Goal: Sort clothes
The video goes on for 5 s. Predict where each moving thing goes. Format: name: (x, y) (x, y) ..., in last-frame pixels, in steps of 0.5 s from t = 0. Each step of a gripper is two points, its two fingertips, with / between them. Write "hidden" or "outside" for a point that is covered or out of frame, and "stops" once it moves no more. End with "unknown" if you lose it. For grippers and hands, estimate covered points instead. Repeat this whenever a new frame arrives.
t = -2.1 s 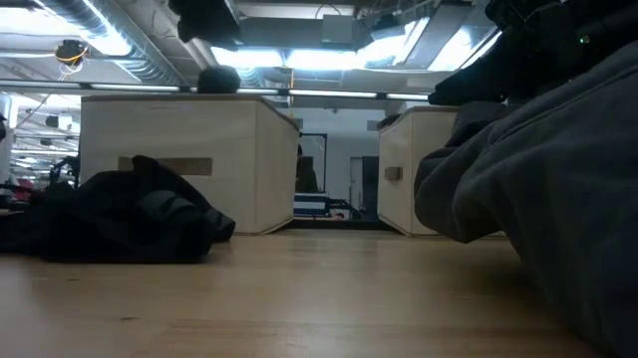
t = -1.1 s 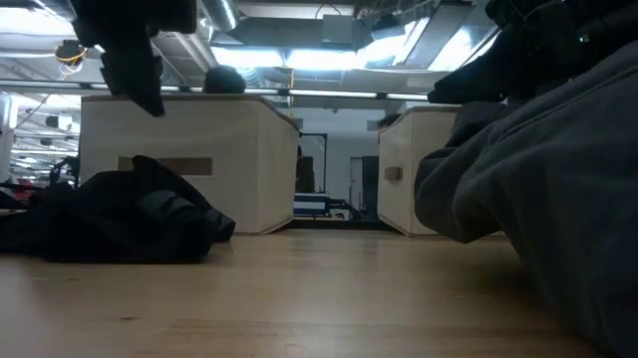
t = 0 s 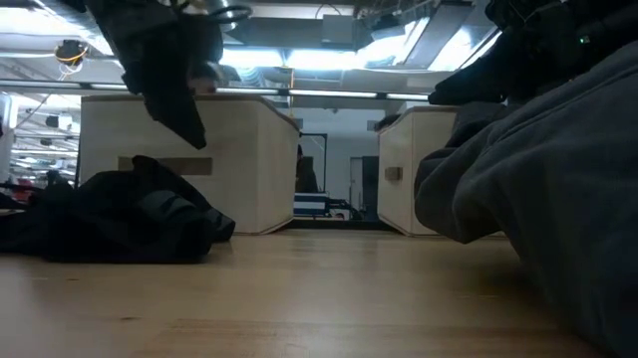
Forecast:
black garment: (112, 217) (112, 217) (111, 219) (133, 229) (164, 227) (252, 185) (288, 158) (290, 155) (284, 158) (297, 136) (337, 86)
robot's left gripper: (204, 144)/(201, 135) (186, 168)/(179, 159) (149, 210)/(135, 213) (170, 251)/(154, 256) (197, 219)/(195, 219) (259, 145)/(258, 145) (291, 112)/(290, 111) (305, 87)/(305, 86) (306, 87)/(305, 84) (273, 47)/(266, 32) (245, 46)/(237, 35)
robot's right gripper: (434, 92)/(428, 101) (435, 94)/(428, 102) (436, 96)/(428, 104) (436, 96)/(428, 104) (435, 95)/(428, 104) (424, 49)/(411, 66) (335, 91)/(329, 85) (289, 111)/(289, 105) (291, 115)/(291, 114) (300, 102)/(300, 101) (339, 45)/(339, 45)

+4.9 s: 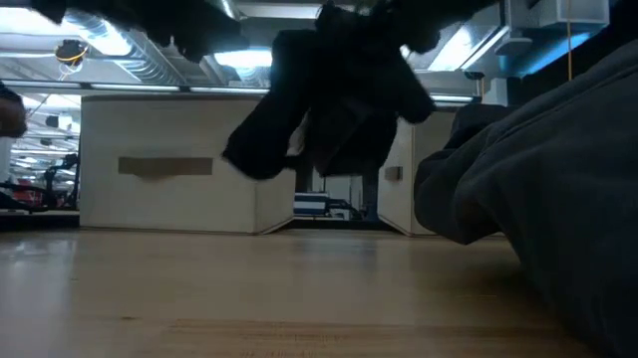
black garment: (327, 97) (377, 38) (427, 83) hidden hidden hidden hidden hidden hidden hidden hidden
gray shorts: (556, 197) (556, 197) (556, 197) (556, 197) (556, 197) (556, 197) (556, 197) (556, 197) (555, 203) (552, 217) (534, 231)
robot's left gripper: (247, 41)/(238, 29) (250, 55)/(247, 49) (254, 69)/(250, 62) (257, 67)/(254, 62) (254, 81)/(250, 77) (254, 82)/(250, 78) (253, 85)/(249, 80) (253, 86)/(249, 81) stops
robot's right gripper: (330, 61)/(330, 60) (376, 10)/(377, 10) (422, 39)/(424, 38) (442, 98)/(444, 98) (440, 103)/(456, 99) (442, 66)/(459, 77) (465, 16)/(466, 48) (532, 45)/(512, 86) (545, 129)/(515, 150) (567, 189)/(517, 202) (510, 289)/(480, 266)

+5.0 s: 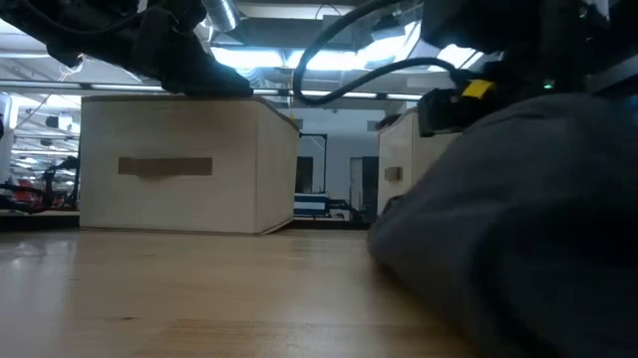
gray shorts: (534, 231) (494, 221) (488, 214) (405, 150) (338, 51) (296, 48) (259, 70) (229, 99) (229, 110) (228, 100) (228, 102)
robot's left gripper: (251, 90)/(248, 85) (251, 91)/(248, 85) (251, 92)/(247, 87) (245, 86)/(241, 78) (215, 46)/(217, 39) (201, 33)/(206, 27) (201, 36)/(206, 31) (201, 42)/(206, 37) (201, 43)/(206, 37) (203, 49)/(208, 44) (233, 48)/(243, 45)
robot's right gripper: (510, 289)/(480, 266) (461, 263)/(459, 260) (441, 197)/(440, 196) (379, 63)/(379, 63) outside outside outside (244, 84)/(246, 84) (246, 111)/(249, 112) (271, 44)/(278, 52) (335, 14)/(341, 21)

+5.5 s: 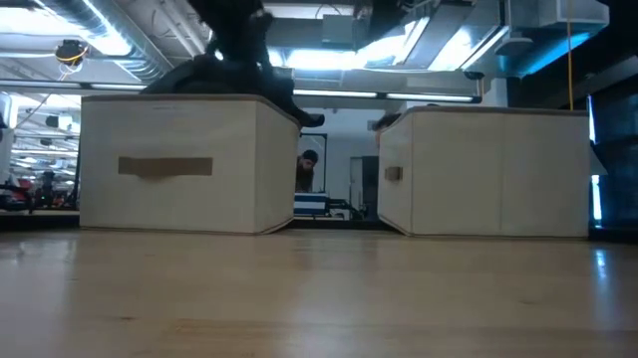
gray shorts: (228, 103) (225, 136) hidden hidden hidden hidden hidden hidden hidden hidden hidden
robot's left gripper: (260, 70)/(270, 68) (244, 150)/(254, 151) (237, 194)/(247, 196) (238, 153)/(248, 153) (247, 40)/(251, 31) (220, 35)/(215, 19) (191, 53)/(179, 34) (180, 90)/(166, 75) (175, 96)/(162, 82) (171, 94)/(165, 89) (151, 76)/(151, 76)
robot's right gripper: (368, 41)/(375, 41) (376, 45)/(381, 46) (374, 44)/(379, 46) (374, 44)/(379, 46) (373, 19)/(378, 28) outside (422, 10)/(413, 33) (464, 57)/(452, 77) (492, 91)/(478, 109) (502, 110)/(498, 114) (515, 91)/(514, 92)

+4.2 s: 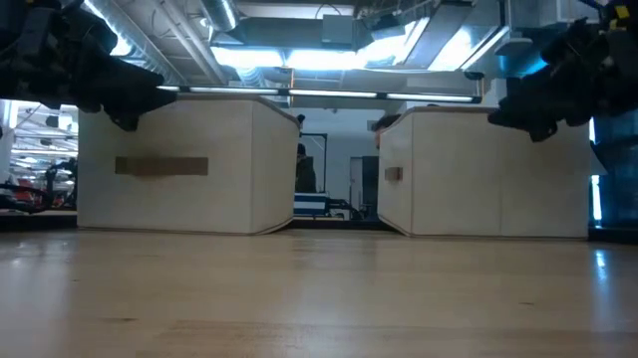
robot's left gripper: (174, 95)/(162, 82) (168, 92)/(166, 91) (154, 78)/(154, 78) stops
robot's right gripper: (498, 106)/(487, 119) (506, 97)/(506, 97) (514, 92)/(512, 93) stops

